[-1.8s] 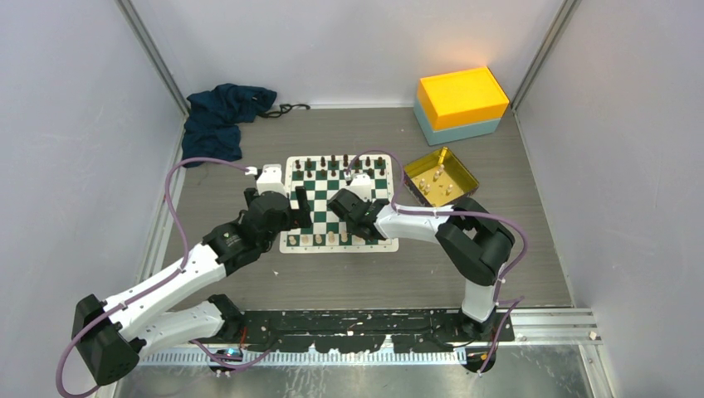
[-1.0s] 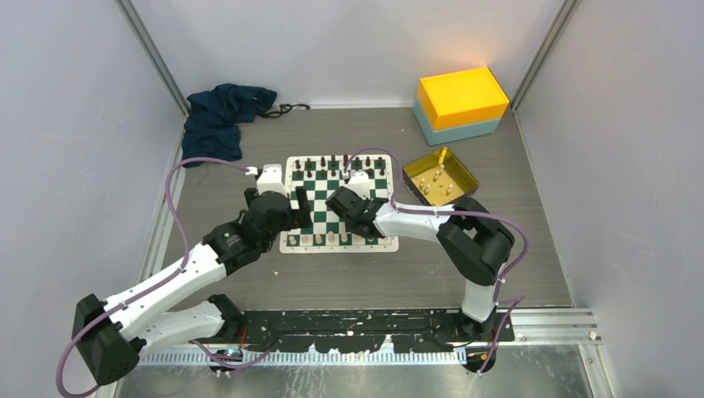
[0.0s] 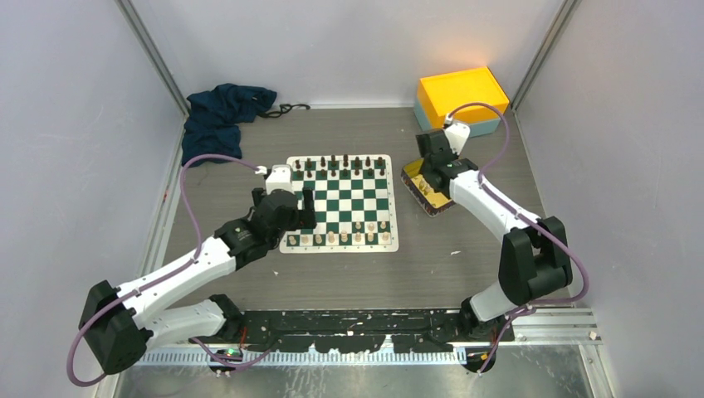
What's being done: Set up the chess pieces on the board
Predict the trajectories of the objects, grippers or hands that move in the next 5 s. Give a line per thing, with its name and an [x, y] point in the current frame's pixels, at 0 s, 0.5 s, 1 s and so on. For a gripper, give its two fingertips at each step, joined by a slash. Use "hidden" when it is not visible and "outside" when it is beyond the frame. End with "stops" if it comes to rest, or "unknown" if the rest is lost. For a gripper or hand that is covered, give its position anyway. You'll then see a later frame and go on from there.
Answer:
robot's left gripper: [280, 208]/[313, 208] [284, 208]/[316, 208] [287, 208]/[319, 208] [289, 208]/[321, 209] [289, 208]/[321, 209] [289, 208]/[321, 209] [285, 208]/[317, 208] [272, 213]/[304, 212] [266, 216]/[298, 215] stops
robot's right gripper: [430, 168]/[438, 171] [446, 181]/[453, 185] [447, 184]/[455, 188] [446, 188]/[453, 192] [447, 188]/[451, 190] [443, 179]/[446, 181] [417, 174]/[421, 175] [351, 195]/[356, 195] [341, 211]/[345, 210] [339, 215]/[343, 214] [341, 221]/[345, 220]

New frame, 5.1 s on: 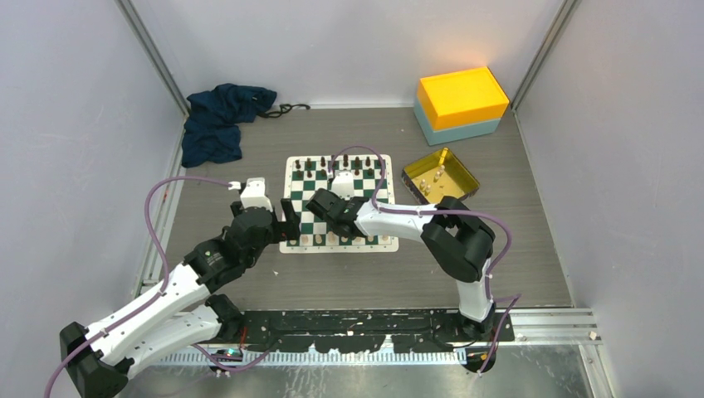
robot's right gripper: [341, 221]/[345, 221] [341, 222]/[345, 222] [341, 223]/[346, 223] [342, 225]/[347, 225] [342, 225]/[347, 225] [343, 226]/[348, 226] [340, 226]/[348, 225] [340, 225]/[348, 224] [338, 218]/[347, 217] [347, 190]/[356, 190] [422, 163]/[431, 166]

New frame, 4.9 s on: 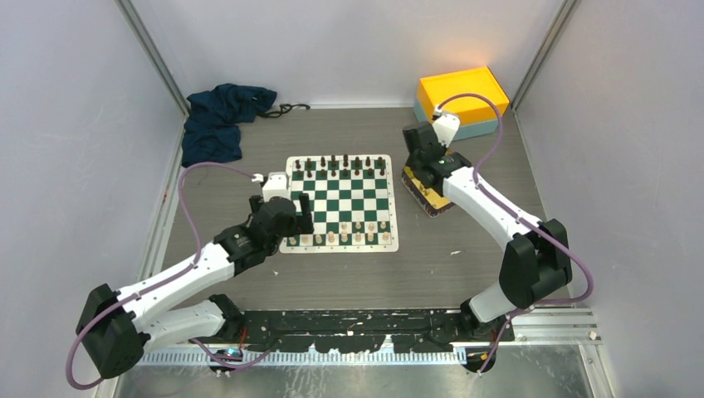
robot's left gripper: [278, 215]/[310, 214] [283, 212]/[314, 211] [283, 213]/[315, 211] [284, 212]/[315, 211] [284, 213]/[315, 212] [285, 212]/[316, 211] [285, 212]/[316, 210] [283, 209]/[314, 207] [275, 213]/[307, 210] [266, 219]/[297, 214] [257, 220]/[289, 215]
robot's right gripper: [416, 159]/[425, 162] [428, 174]/[436, 178] [426, 179]/[433, 183] [426, 185]/[433, 189] [428, 185]/[435, 189] [428, 187]/[432, 189] [429, 187]/[432, 189] [433, 179]/[435, 181] [399, 184]/[402, 185] [347, 202]/[350, 201] [327, 213]/[330, 213]

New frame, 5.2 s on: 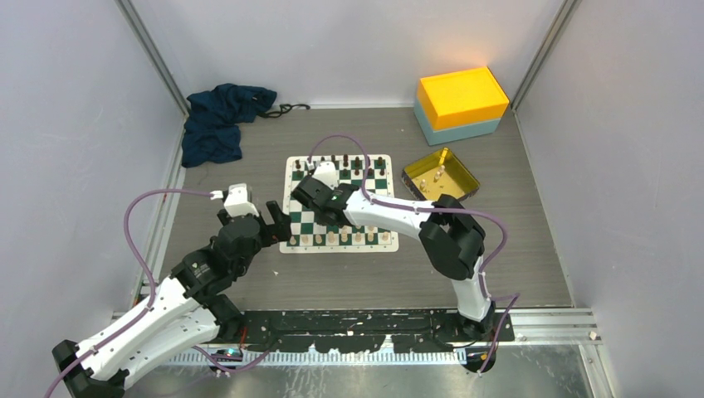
robot's right gripper: [328, 216]/[331, 215] [328, 221]/[332, 220] [329, 224]/[332, 223] [329, 225]/[333, 225] [330, 225]/[334, 224] [329, 225]/[336, 224] [327, 220]/[334, 219] [360, 170]/[368, 171] [413, 170]/[425, 174] [419, 175]/[429, 180] [418, 179]/[428, 183]

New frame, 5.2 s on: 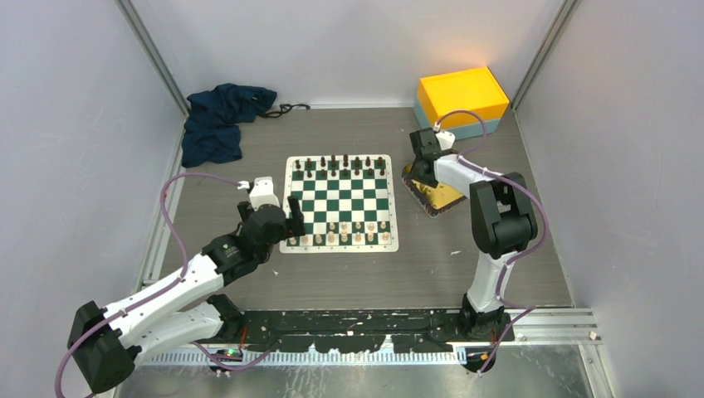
robot's left gripper: [269, 217]/[301, 214] [268, 217]/[300, 213] [267, 217]/[300, 213] [263, 215]/[296, 210] [256, 219]/[288, 211] [250, 224]/[281, 215] [245, 225]/[277, 216] stops
robot's right gripper: [418, 178]/[429, 182] [422, 181]/[425, 182] [422, 177]/[426, 179] [422, 166]/[426, 167] [371, 181]/[375, 181] [327, 207]/[331, 206] [314, 214]/[317, 213] [315, 220]/[319, 219] stops

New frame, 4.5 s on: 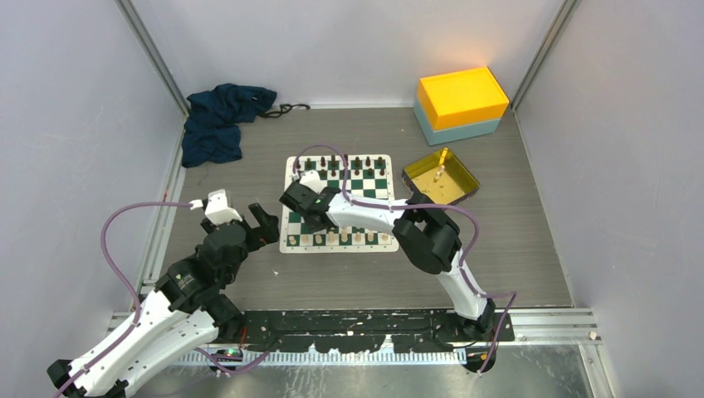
robot's left gripper: [244, 226]/[276, 217] [244, 226]/[276, 217] [244, 226]/[276, 217] [243, 226]/[275, 217] [247, 221]/[280, 214] [280, 198]/[313, 196] [288, 193]/[322, 194] [291, 190]/[325, 191] stops
robot's right gripper: [318, 225]/[321, 224] [317, 225]/[321, 224] [316, 225]/[322, 223] [316, 219]/[323, 217] [353, 178]/[361, 178] [418, 168]/[426, 170] [435, 174]/[442, 177] stops

